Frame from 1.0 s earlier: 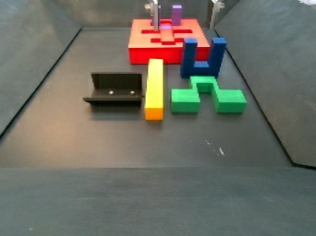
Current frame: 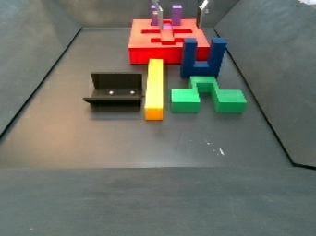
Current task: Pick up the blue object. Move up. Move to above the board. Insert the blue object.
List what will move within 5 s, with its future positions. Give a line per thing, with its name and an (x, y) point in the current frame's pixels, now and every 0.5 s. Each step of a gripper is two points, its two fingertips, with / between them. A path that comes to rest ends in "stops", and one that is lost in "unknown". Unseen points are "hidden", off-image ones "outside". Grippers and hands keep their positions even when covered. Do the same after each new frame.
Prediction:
blue U-shaped block: (203, 58) (203, 58) (203, 58) (203, 57) (205, 57) (205, 56) (205, 56) (204, 53) (208, 33) (212, 14) hidden
gripper: (161, 27)/(196, 26) (163, 34)/(197, 33) (167, 41)/(199, 39) (170, 45)/(203, 43) (174, 52)/(205, 50) (183, 51)/(197, 50) (182, 50)/(196, 49) (183, 46)/(197, 46) (184, 28)/(200, 28) outside outside

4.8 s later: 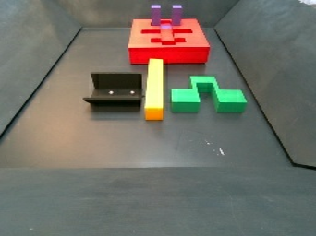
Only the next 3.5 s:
blue U-shaped block: hidden hidden hidden hidden (162, 8) (162, 18) (169, 24) (171, 28)
gripper: outside outside outside outside outside (141, 11)/(154, 12) (150, 15)/(163, 16) (150, 22)/(163, 23)

